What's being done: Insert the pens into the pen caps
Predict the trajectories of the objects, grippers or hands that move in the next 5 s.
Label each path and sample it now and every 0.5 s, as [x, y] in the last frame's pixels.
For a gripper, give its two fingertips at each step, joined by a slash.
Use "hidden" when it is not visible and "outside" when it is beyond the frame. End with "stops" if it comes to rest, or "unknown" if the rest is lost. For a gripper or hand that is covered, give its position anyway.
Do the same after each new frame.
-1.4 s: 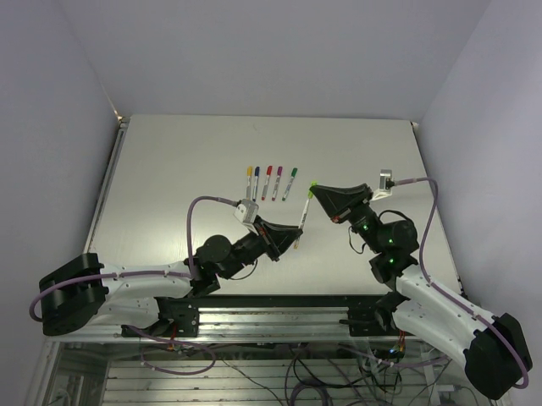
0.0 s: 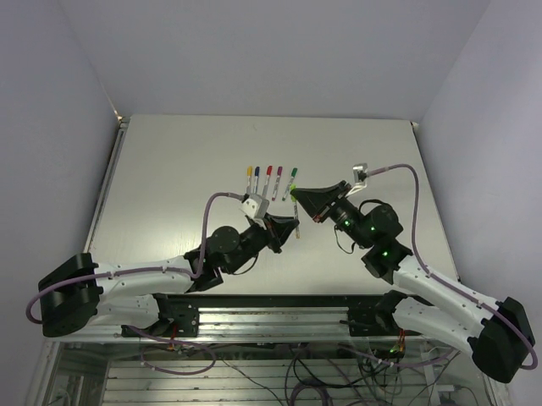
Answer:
white pen with light green trim: [296, 217] [290, 215] [286, 212] [288, 211] [303, 189] [296, 188] stops
light green pen cap: [293, 190] [292, 191] [290, 187] [293, 187] [310, 170] hidden hidden hidden hidden hidden [300, 173]
robot's left gripper: [297, 217]/[297, 217] [289, 215]/[289, 215] [286, 212]/[286, 212] [289, 211]/[289, 211] [303, 193]/[303, 193] [299, 190]/[299, 190] [301, 193]/[301, 193] [296, 190]/[302, 191] [296, 183]/[303, 184] [270, 182]/[278, 184] [224, 198]/[233, 198]
robot's right gripper: [292, 192]/[293, 192] [291, 194]/[292, 194] [289, 190]/[290, 190] [320, 169]/[329, 169] [345, 194]/[354, 198] [353, 206]/[363, 212] [357, 199]/[367, 204] [348, 193]/[357, 196] [355, 188]/[364, 191] [376, 197]/[383, 202] [379, 211]/[388, 217]

